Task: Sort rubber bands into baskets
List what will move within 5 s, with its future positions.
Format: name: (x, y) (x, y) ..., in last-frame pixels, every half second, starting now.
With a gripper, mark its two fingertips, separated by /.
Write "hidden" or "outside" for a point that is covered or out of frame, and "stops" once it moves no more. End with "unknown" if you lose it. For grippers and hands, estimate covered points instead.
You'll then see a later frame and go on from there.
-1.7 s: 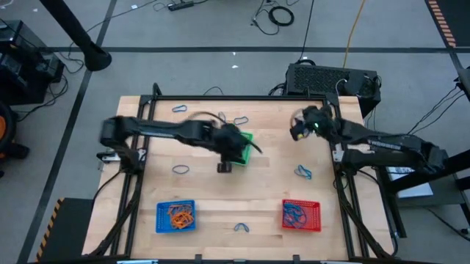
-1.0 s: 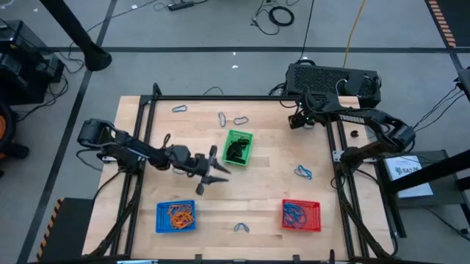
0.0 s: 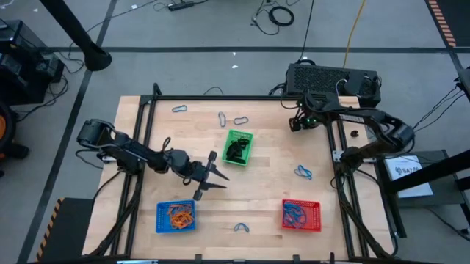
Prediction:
blue rubber band: hidden (284, 135) (280, 173) (280, 204) (288, 212) (293, 216) stops
robot's right gripper: (304, 125)/(304, 125) (293, 128)/(293, 128) (281, 168)/(281, 168) (293, 216)/(294, 216) (308, 208)/(308, 208) (308, 207)/(308, 207) (302, 203)/(304, 199) (303, 180)/(306, 177) (303, 173)/(306, 170) (300, 168)/(302, 166) (295, 167)/(295, 166)

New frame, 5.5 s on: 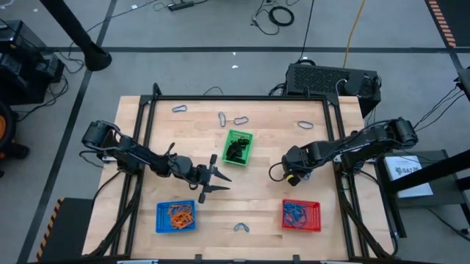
gray rubber band: (302, 173) (302, 173) hidden hidden hidden hidden hidden hidden hidden (292, 158) (292, 162)
robot's right gripper: (299, 170)/(301, 169) (297, 171)/(303, 165) (293, 163)/(294, 163) (275, 176)/(275, 176) (300, 165)/(300, 165) (301, 165)/(305, 161) (301, 170)/(306, 166) (304, 163)/(304, 163) (300, 159)/(300, 159) (300, 158)/(300, 158) (296, 160)/(299, 158)

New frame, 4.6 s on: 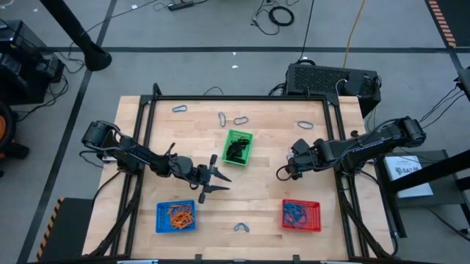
gray rubber band: (292, 158) (292, 163) (292, 168) stops
robot's left gripper: (232, 182)/(230, 189) (232, 182)/(230, 189) (232, 182)/(230, 189) (232, 182)/(230, 189) (232, 182)/(230, 189) (232, 182)/(230, 189) (232, 182)/(230, 189) (231, 183)/(229, 190) (228, 190)/(226, 197) (227, 201)/(224, 208) (226, 197)/(224, 204)
robot's right gripper: (300, 158)/(300, 158) (294, 162)/(297, 159) (302, 165)/(306, 162) (298, 167)/(300, 166) (293, 162)/(293, 162) (290, 208)/(290, 208) (297, 216)/(298, 215) (298, 217)/(301, 213) (276, 216)/(277, 213) (252, 219)/(253, 215) (240, 228)/(239, 224)

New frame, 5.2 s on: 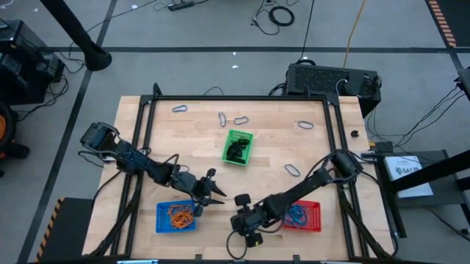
robot's left gripper: (226, 197)/(224, 204) (227, 197)/(224, 204) (227, 197)/(224, 204) (226, 197)/(224, 204) (226, 197)/(224, 204) (226, 197)/(224, 204) (227, 196)/(225, 203) (224, 166)/(225, 173) (208, 128)/(210, 133) (213, 119)/(215, 124) (215, 122)/(217, 127)
robot's right gripper: (238, 225)/(237, 221) (242, 226)/(241, 223) (252, 220)/(252, 220) (296, 203)/(296, 203) (309, 205)/(309, 205) (309, 208)/(310, 204) (298, 195)/(299, 190) (256, 136)/(257, 133) (245, 103)/(247, 101) (243, 120)/(245, 118) (247, 124)/(247, 124)

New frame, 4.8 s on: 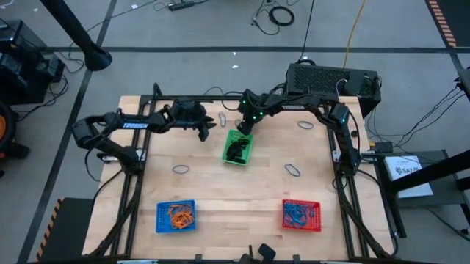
blue rubber band: (222, 119) (222, 119) (222, 119) hidden hidden hidden hidden (245, 180) (245, 184) (246, 185) (249, 186)
robot's left gripper: (214, 120)/(216, 124) (215, 128)/(217, 133) (217, 125)/(219, 131) (225, 124)/(226, 129) (222, 126)/(223, 128) (219, 121)/(219, 122) (238, 156)/(238, 156) (243, 183)/(243, 183) (246, 193)/(246, 193) (246, 193)/(246, 193) (248, 182)/(248, 184)
robot's right gripper: (246, 124)/(247, 123) (248, 117)/(248, 117) (252, 112)/(252, 112) (252, 122)/(252, 122) (250, 129)/(250, 129) (260, 139)/(260, 139) (257, 160)/(257, 160) (259, 190)/(254, 181) (253, 193)/(248, 183) (249, 191)/(246, 183) (248, 188)/(248, 188)

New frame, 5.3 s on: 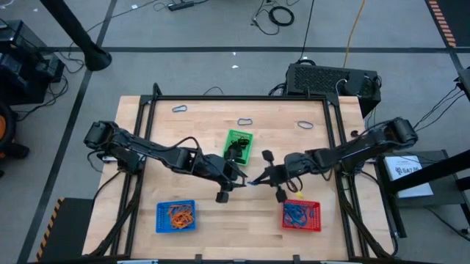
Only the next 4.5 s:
blue rubber band: (252, 183) hidden hidden hidden hidden (296, 210) stops
robot's left gripper: (248, 178)/(247, 186) (210, 146)/(211, 155) (187, 117)/(190, 125) (180, 98)/(186, 104) (180, 107)/(186, 112) (181, 111)/(186, 115) (184, 113)/(185, 113) (182, 103)/(183, 105) (187, 101)/(195, 107) (185, 104)/(194, 109)
robot's right gripper: (252, 183)/(252, 183) (289, 198)/(289, 198) (296, 210)/(296, 210) (299, 209)/(299, 205) (298, 209)/(298, 200) (298, 210)/(298, 201) (300, 212)/(300, 202) (298, 213)/(298, 203) stops

